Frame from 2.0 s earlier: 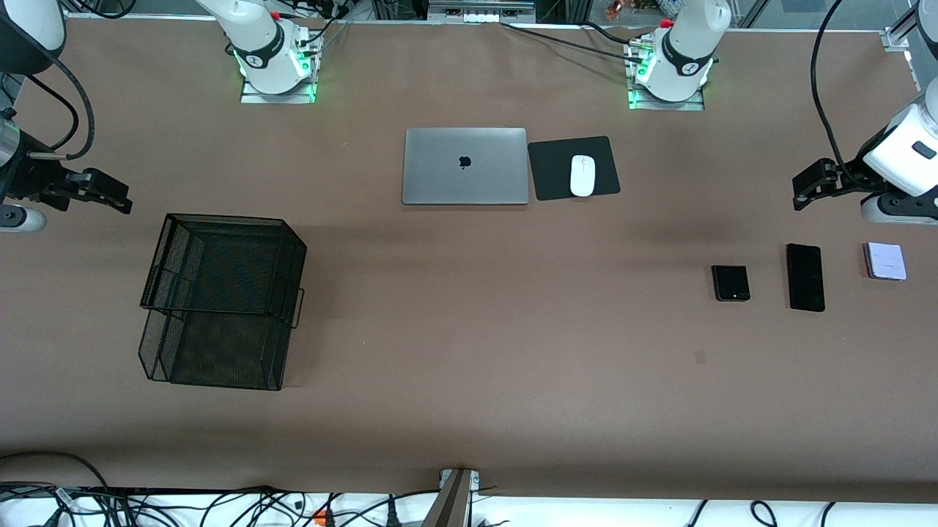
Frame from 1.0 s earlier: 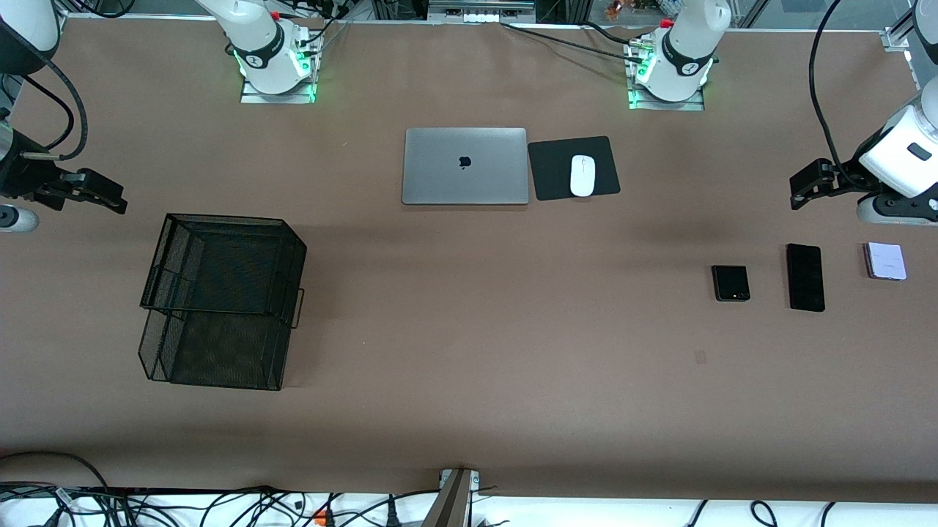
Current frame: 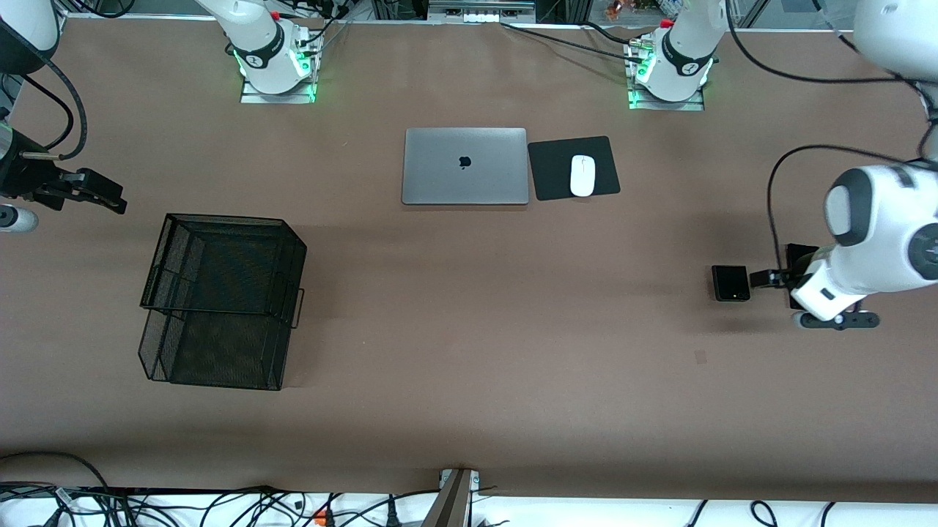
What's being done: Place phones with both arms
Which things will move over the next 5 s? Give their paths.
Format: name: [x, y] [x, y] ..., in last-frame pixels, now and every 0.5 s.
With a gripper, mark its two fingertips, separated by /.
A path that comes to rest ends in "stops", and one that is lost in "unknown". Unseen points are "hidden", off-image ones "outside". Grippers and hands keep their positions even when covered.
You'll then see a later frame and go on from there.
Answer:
small square black folded phone: [730, 283] [730, 283] [730, 283] [669, 282] [604, 282] [543, 281] [513, 277] [498, 275] stops
robot's left gripper: [755, 282]/[799, 281] [719, 290]/[759, 291] [714, 285]/[752, 288] [712, 285]/[743, 288] [664, 280]/[697, 291] [517, 281]/[547, 291] [494, 276]/[531, 281] [628, 279]/[673, 277] [783, 284]/[831, 287] [790, 283]/[831, 292] [787, 276]/[825, 285]
robot's right gripper: [64, 205]/[121, 209] [64, 205]/[121, 209] [64, 205]/[121, 209] [64, 205]/[121, 209] [64, 205]/[121, 209] [64, 205]/[121, 209] [65, 206]/[122, 209] [189, 221]/[243, 225] [403, 227]/[451, 234] [460, 248]/[500, 253] [476, 262]/[513, 264]

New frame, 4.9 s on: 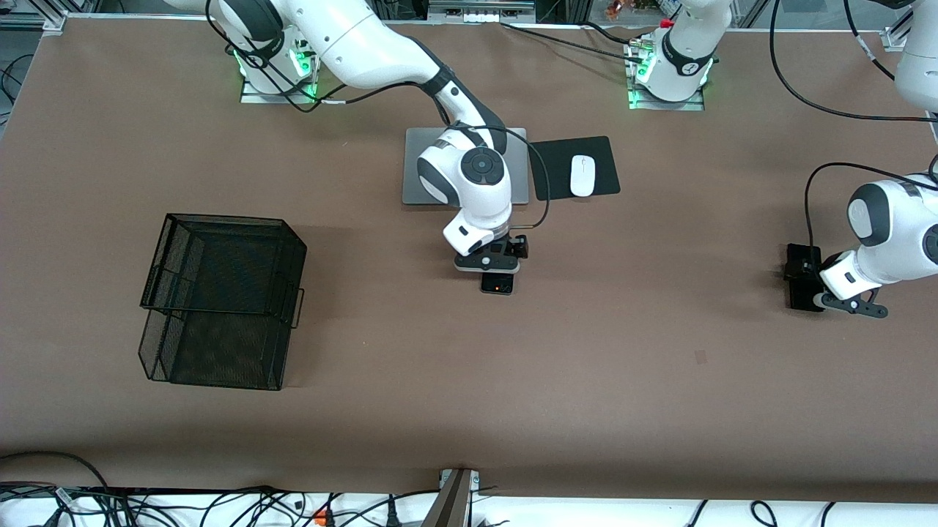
small square black folded phone: [498, 275] [498, 275] [493, 279] [439, 280] [314, 275] [209, 269] [193, 266] [193, 266] hidden [193, 266] [193, 266]
long black smartphone: [805, 277] [801, 277] [796, 278] [733, 278] [606, 275] [507, 272] [497, 272] stops
robot's left gripper: [788, 277]/[827, 285] [785, 277]/[819, 284] [777, 277]/[807, 286] [740, 281]/[773, 297] [567, 276]/[598, 287] [483, 264]/[519, 264] [601, 267]/[643, 259] [780, 262]/[826, 259] [877, 255]/[922, 260] [866, 255]/[903, 265] [862, 261]/[894, 269]
robot's right gripper: [473, 262]/[511, 264] [479, 267]/[516, 269] [480, 272]/[511, 274] [441, 267]/[478, 271] [291, 266]/[333, 266] [171, 257]/[210, 252] [171, 255]/[207, 253] [158, 265]/[203, 262] [280, 257]/[329, 256] [439, 256]/[481, 247] [474, 266]/[510, 255]

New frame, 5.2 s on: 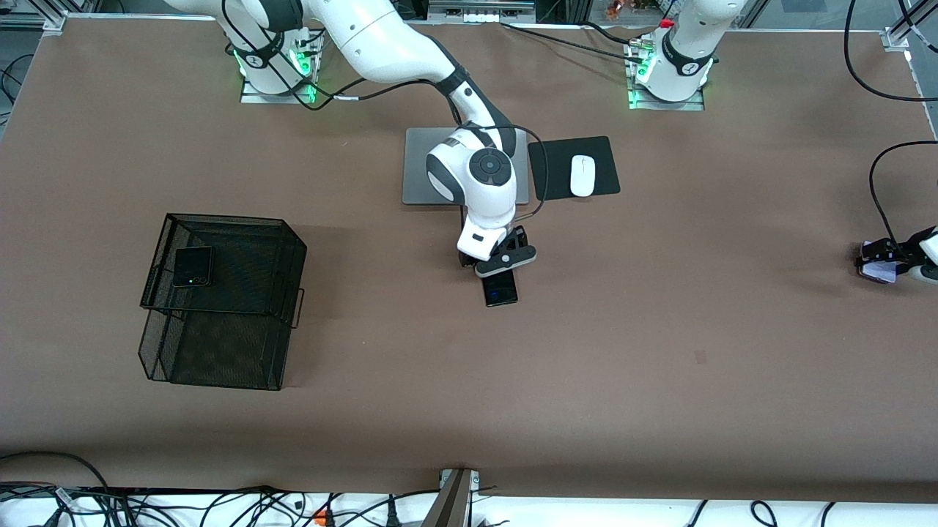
long black smartphone: [497, 272] [497, 272] [482, 273] [401, 274] [266, 266] [242, 263] stops
lavender folded phone: [881, 262] [881, 258] [827, 258] [691, 270] [520, 278] [494, 275] stops
robot's left gripper: [861, 262]/[893, 271] [861, 256]/[894, 268] [811, 259]/[851, 267] [666, 274]/[701, 280] [495, 281]/[528, 277] [557, 275]/[597, 266] [702, 281]/[754, 290] [788, 230]/[850, 239] [810, 203]/[875, 205] [806, 179]/[869, 182] [807, 168]/[871, 171]
robot's right gripper: [475, 269]/[510, 258] [478, 274]/[511, 264] [475, 273]/[505, 265] [379, 267]/[418, 266] [234, 262]/[273, 262] [220, 251]/[256, 248] [215, 259]/[260, 255] [214, 258]/[264, 254] [363, 242]/[411, 245] [463, 252]/[505, 249] [475, 272]/[513, 264]

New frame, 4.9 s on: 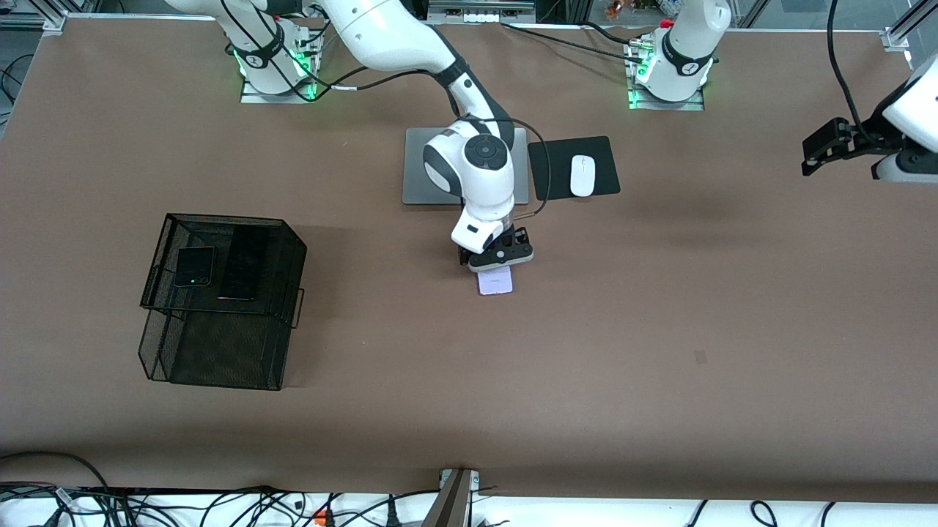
lavender folded phone: [494, 275] [494, 275] [494, 278] [384, 304] [272, 332] [184, 358] [210, 357] [218, 352] stops
robot's right gripper: [475, 270]/[513, 262] [473, 278]/[510, 271] [476, 279]/[508, 273] [418, 282]/[457, 279] [232, 330]/[275, 325] [164, 351]/[203, 349] [191, 352]/[227, 351] [191, 343]/[231, 343] [134, 310]/[181, 309] [89, 238]/[146, 237] [81, 184]/[138, 185]

